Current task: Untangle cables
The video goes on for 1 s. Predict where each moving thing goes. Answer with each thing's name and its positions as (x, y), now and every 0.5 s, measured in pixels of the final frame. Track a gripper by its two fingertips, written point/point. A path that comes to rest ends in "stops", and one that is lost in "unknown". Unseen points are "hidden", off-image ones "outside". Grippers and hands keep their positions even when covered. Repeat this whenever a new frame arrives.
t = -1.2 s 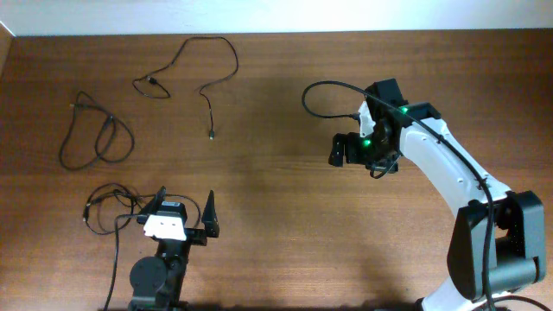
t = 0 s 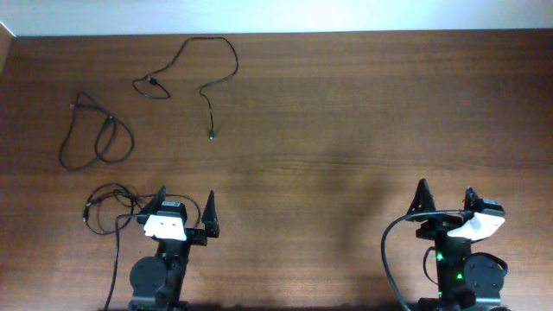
robot's right gripper: (424, 180)/(467, 189) (411, 187)/(457, 190) (411, 187)/(458, 189)

